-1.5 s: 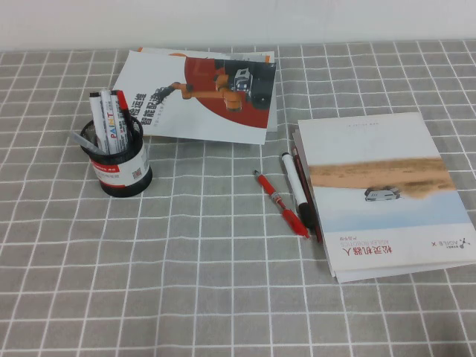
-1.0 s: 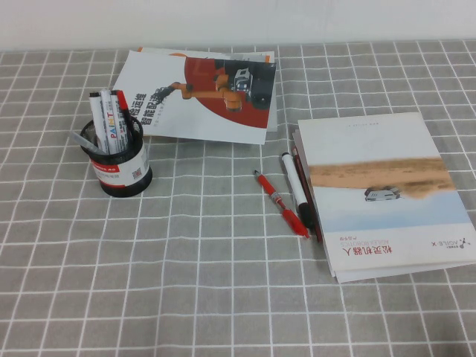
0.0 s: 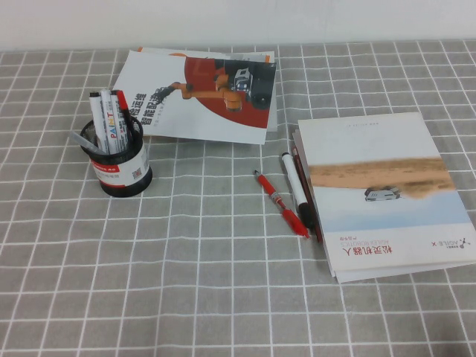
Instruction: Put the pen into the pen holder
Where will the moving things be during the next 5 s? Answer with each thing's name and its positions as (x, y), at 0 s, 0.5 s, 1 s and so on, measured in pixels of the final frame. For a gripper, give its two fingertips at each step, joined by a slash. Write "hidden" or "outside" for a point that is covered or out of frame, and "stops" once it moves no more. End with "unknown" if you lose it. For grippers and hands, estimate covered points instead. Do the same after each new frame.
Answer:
robot's right gripper: outside outside outside outside (470, 251)/(470, 251) (435, 203)/(435, 203) (366, 160)/(366, 160) (296, 194)/(296, 194) (272, 196)/(284, 189) (273, 210)/(286, 201) (278, 206)/(281, 203)

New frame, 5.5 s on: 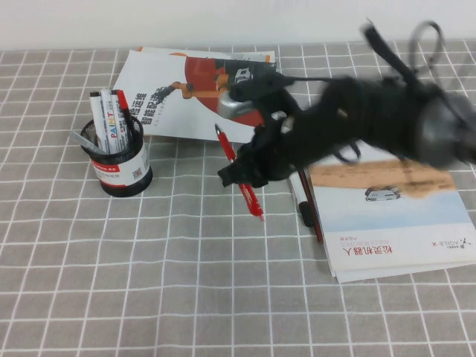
red pen: (239, 173) (207, 106) (144, 70) (118, 103) (102, 151) stops
robot's right gripper: (238, 178)/(242, 176) (221, 108)/(225, 106) (136, 75)/(141, 73) (114, 80)/(119, 79) (103, 99)/(122, 94) (65, 75)/(65, 75) (32, 27)/(32, 27) (114, 76)/(114, 76) (243, 72)/(243, 72) (427, 172)/(427, 172) outside

